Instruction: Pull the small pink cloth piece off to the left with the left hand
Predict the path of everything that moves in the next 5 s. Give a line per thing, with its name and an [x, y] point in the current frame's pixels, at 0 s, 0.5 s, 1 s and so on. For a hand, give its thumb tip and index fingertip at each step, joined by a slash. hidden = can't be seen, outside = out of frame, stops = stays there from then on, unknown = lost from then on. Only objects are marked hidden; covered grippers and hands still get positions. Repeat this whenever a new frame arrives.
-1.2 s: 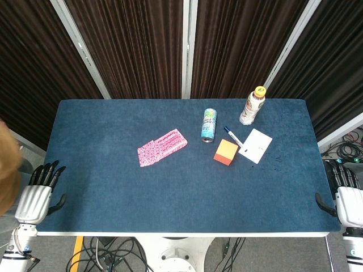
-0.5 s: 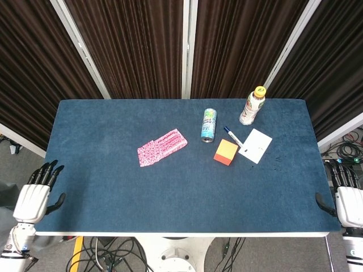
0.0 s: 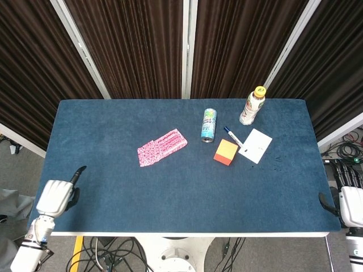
pink patterned card: [146, 156] [146, 156] [146, 156] [146, 156] [142, 154] [133, 150] [123, 146] [115, 142] stops
left robot hand: [78, 188]/[86, 166] [112, 184]/[125, 166] [132, 177]/[144, 163] [137, 172]/[149, 158] [134, 170]/[145, 156] [127, 166]/[136, 153] [118, 161]/[125, 147] [111, 156]/[117, 139] [130, 162]/[138, 147] [134, 162]/[142, 149] [135, 164]/[144, 150]
right robot hand: [320, 193]/[331, 162] [318, 191]/[329, 160] [319, 190]/[331, 160] [320, 190]/[332, 160] [320, 190]/[332, 160] [318, 190]/[329, 159] [316, 189]/[326, 159] [315, 189]/[325, 158] [314, 189]/[324, 158] [316, 189]/[327, 159] [317, 189]/[328, 158]

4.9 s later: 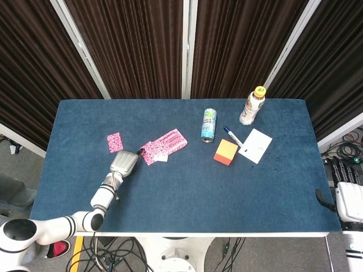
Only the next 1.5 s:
pink patterned card: [149, 154] [148, 158] [144, 173] [143, 176]
left robot hand: [135, 163]/[143, 149] [135, 168]/[145, 155] [130, 182]/[141, 168] [119, 188]/[130, 174]

